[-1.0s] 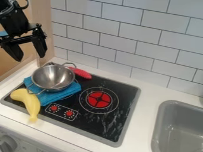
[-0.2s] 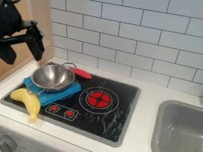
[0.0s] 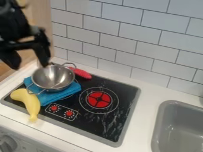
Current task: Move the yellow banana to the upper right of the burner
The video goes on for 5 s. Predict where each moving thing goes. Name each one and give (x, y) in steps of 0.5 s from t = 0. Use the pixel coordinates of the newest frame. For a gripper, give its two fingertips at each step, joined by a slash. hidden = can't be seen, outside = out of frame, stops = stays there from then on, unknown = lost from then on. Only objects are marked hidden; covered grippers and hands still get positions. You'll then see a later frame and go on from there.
yellow toy banana: (29, 102) (29, 102) (29, 102) (29, 103) (27, 105) (28, 106) (28, 106) (24, 104) (20, 104) (27, 99) (34, 95)
black robot gripper: (16, 69)/(45, 67) (27, 97)/(58, 97) (26, 116)/(58, 114) (25, 119)/(55, 115) (24, 122)/(53, 116) (28, 121)/(47, 119) (30, 120)/(42, 119) (27, 119)/(38, 117) (23, 119)/(35, 116) (29, 114)/(42, 112) (34, 109)/(49, 107)

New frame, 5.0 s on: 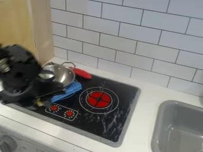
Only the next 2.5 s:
yellow toy banana: (34, 95) (70, 78) (102, 70) (122, 79) (129, 86) (130, 88)
black robot gripper: (34, 109)/(49, 107) (68, 90)/(82, 89) (100, 80)/(112, 79) (119, 90)/(129, 89) (124, 98)/(135, 97) (124, 99)/(136, 98)

